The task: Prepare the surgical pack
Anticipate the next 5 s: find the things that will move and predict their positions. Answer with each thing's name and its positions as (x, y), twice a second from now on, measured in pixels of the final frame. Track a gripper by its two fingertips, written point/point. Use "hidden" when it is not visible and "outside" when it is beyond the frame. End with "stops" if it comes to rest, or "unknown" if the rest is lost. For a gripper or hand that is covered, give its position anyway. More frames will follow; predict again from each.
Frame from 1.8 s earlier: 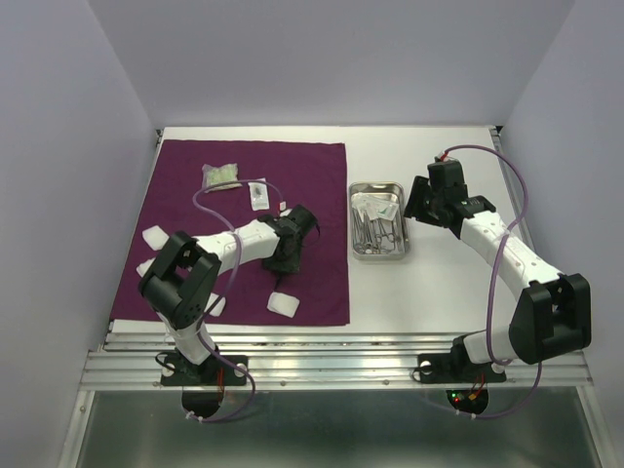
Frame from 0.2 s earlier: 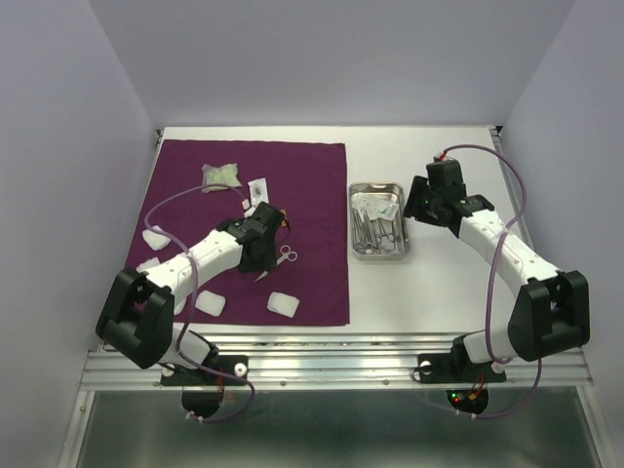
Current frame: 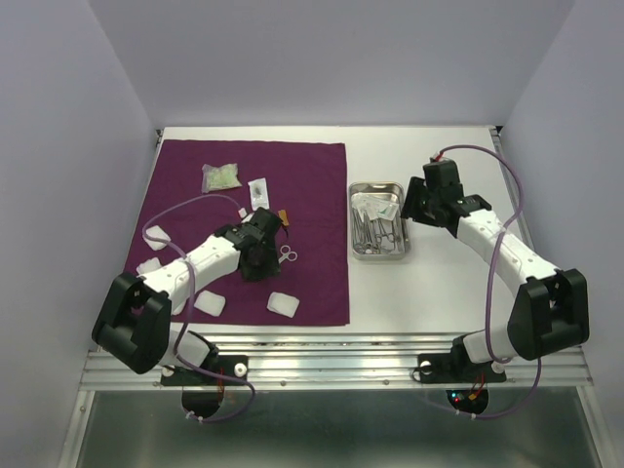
left gripper: (247, 281)/(275, 276) (247, 285)/(273, 278) (251, 277)/(274, 270) (234, 259)/(257, 249) (218, 240)/(241, 229) (202, 222)/(224, 208) (194, 215)/(216, 201) stops
right gripper: (402, 217)/(409, 193) (400, 217)/(407, 193) (400, 217)/(407, 193) (360, 230)/(359, 206) (321, 243)/(311, 218) (281, 255)/(263, 231) (266, 262)/(244, 238) (268, 264)/(245, 241) (271, 264)/(249, 242) (275, 262)/(257, 240) (281, 259)/(264, 236)

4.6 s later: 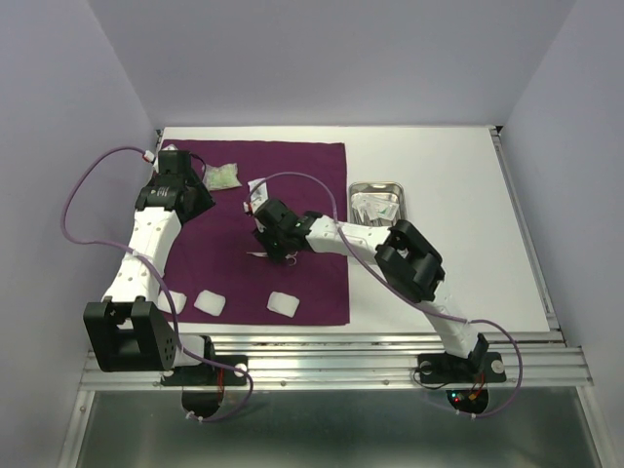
steel scissors: (276, 256) (282, 259) (287, 262) (291, 264) (291, 264) (292, 263) (297, 259) (313, 252) (346, 242) (380, 231) (381, 233)
right gripper: (276, 261)/(258, 240) (283, 259)/(265, 235) (289, 257)/(273, 231) (293, 260)/(273, 233) (293, 267)/(272, 245) (294, 266)/(282, 253) (299, 262)/(289, 253) (314, 254)/(307, 248) (347, 241)/(341, 235) (379, 228)/(374, 222) (381, 231)/(376, 224)

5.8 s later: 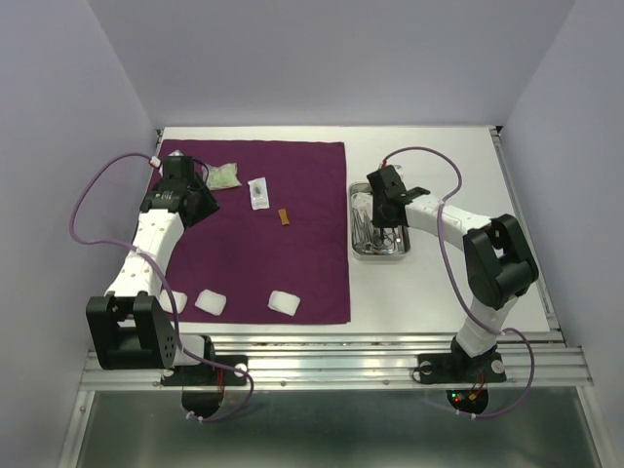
small orange strip: (284, 216) (284, 216) (284, 216) (284, 216) (284, 217) (287, 217) hidden hidden (357, 212) stops
left gripper: (196, 221)/(219, 208) (208, 221)/(232, 208) (219, 220)/(245, 209) (257, 216)/(281, 209) (275, 217)/(293, 213) (283, 217)/(292, 215) (330, 196)/(338, 194) (342, 197)/(359, 195) (319, 194)/(343, 191) (274, 185)/(298, 181) (258, 190)/(278, 187)
right gripper: (392, 234)/(380, 234) (392, 226)/(376, 225) (392, 218)/(371, 215) (392, 216)/(372, 213) (393, 215)/(373, 212) (393, 217)/(373, 213) (400, 222)/(384, 215) (406, 222)/(392, 215) (408, 223)/(395, 216) (405, 225)/(392, 217) (403, 225)/(389, 218)

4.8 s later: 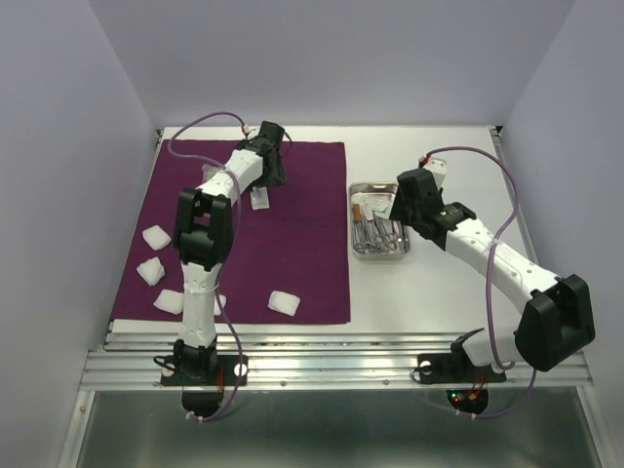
flat white packet: (258, 194) (258, 195) (269, 193) (305, 220) (303, 232) (301, 233) (304, 230) (368, 203) (377, 204) (370, 207) (371, 207)
left gripper: (260, 187)/(284, 184) (254, 193)/(269, 191) (265, 192)/(274, 191) (294, 212)/(310, 209) (264, 212)/(291, 204) (218, 210)/(241, 197) (215, 211)/(239, 198) (215, 214)/(240, 202) (215, 214)/(240, 202) (216, 212)/(241, 200) (220, 201)/(244, 190)
right gripper: (404, 225)/(390, 218) (402, 225)/(388, 218) (401, 225)/(387, 218) (388, 224)/(372, 218) (355, 223)/(337, 220) (314, 231)/(298, 229) (308, 229)/(301, 228) (365, 199)/(358, 194) (382, 201)/(376, 192) (380, 208)/(367, 189) (382, 200)/(367, 183)

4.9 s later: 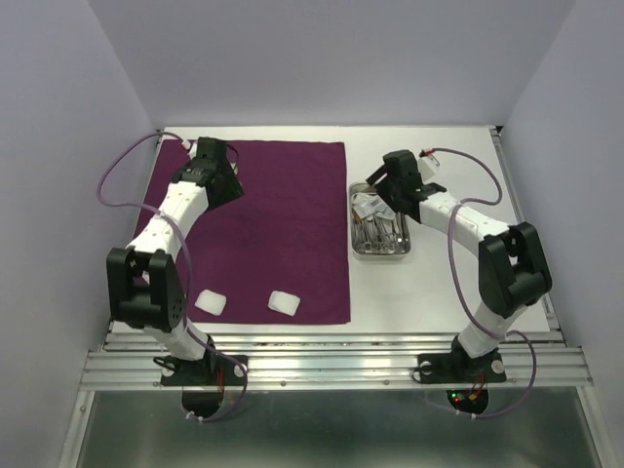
clear bag of pale gloves: (220, 176) (220, 176) (220, 176) (220, 176) (220, 176) (220, 176) (221, 176) (233, 179) (291, 190) (349, 201) (366, 203)
left gripper: (219, 206)/(244, 194) (222, 183)/(246, 172) (221, 175)/(244, 167) (222, 175)/(244, 169) (223, 174)/(243, 169) (223, 172)/(242, 167) (225, 173)/(240, 169) (237, 179)/(246, 175) (292, 189)/(301, 186) (347, 200)/(356, 198) (360, 202)/(373, 198)
right gripper: (381, 199)/(367, 181) (385, 204)/(370, 192) (384, 206)/(369, 197) (383, 207)/(367, 198) (382, 208)/(366, 198) (381, 209)/(366, 199) (381, 209)/(366, 199) (387, 209)/(371, 199) (415, 208)/(400, 198) (443, 208)/(429, 197) (448, 208)/(434, 198)

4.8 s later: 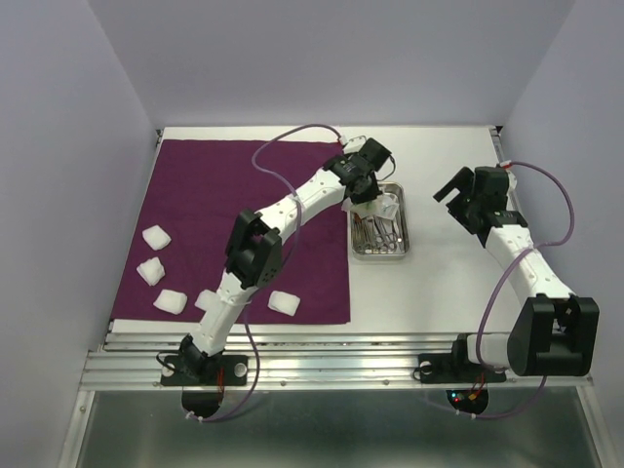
clear bag of pale gloves: (364, 204) (369, 202) (374, 200) stops
left gripper: (360, 204)/(370, 201) (361, 201)/(377, 194) (363, 197)/(385, 187) (328, 199)/(351, 186) (267, 204)/(290, 190) (231, 207)/(253, 192) (231, 207)/(253, 192) (231, 207)/(253, 192) (230, 207)/(252, 192) (227, 207)/(250, 192) (218, 214)/(240, 199)
right gripper: (449, 208)/(434, 197) (447, 209)/(433, 199) (446, 211)/(432, 202) (431, 209)/(416, 201) (406, 204)/(389, 197) (391, 200)/(373, 196) (388, 205)/(369, 200) (387, 205)/(368, 199) (387, 201)/(367, 194) (384, 196)/(365, 189) (375, 198)/(356, 191)

